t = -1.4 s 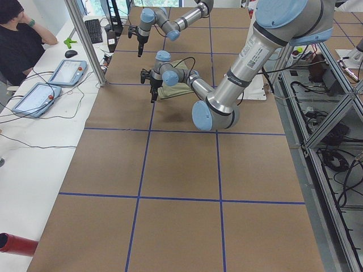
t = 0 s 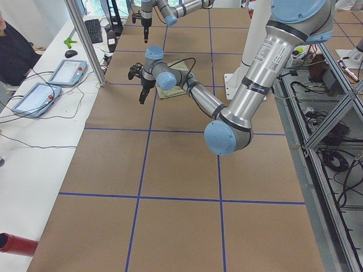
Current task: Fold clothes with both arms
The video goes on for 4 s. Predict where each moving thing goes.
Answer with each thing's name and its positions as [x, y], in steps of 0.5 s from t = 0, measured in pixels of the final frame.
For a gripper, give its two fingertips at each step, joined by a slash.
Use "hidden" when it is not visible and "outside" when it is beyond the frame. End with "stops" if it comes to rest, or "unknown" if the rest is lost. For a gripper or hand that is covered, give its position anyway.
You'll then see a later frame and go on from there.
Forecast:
robot's left gripper: [141, 104]/[147, 94] [129, 135]/[140, 124] [141, 168]/[151, 152] [157, 181]/[163, 163] [163, 187]/[169, 168] [160, 182]/[166, 163] stops
robot's right gripper: [146, 43]/[146, 36] [160, 18]/[158, 13] [174, 8]/[172, 3] [178, 6]/[177, 2] stops

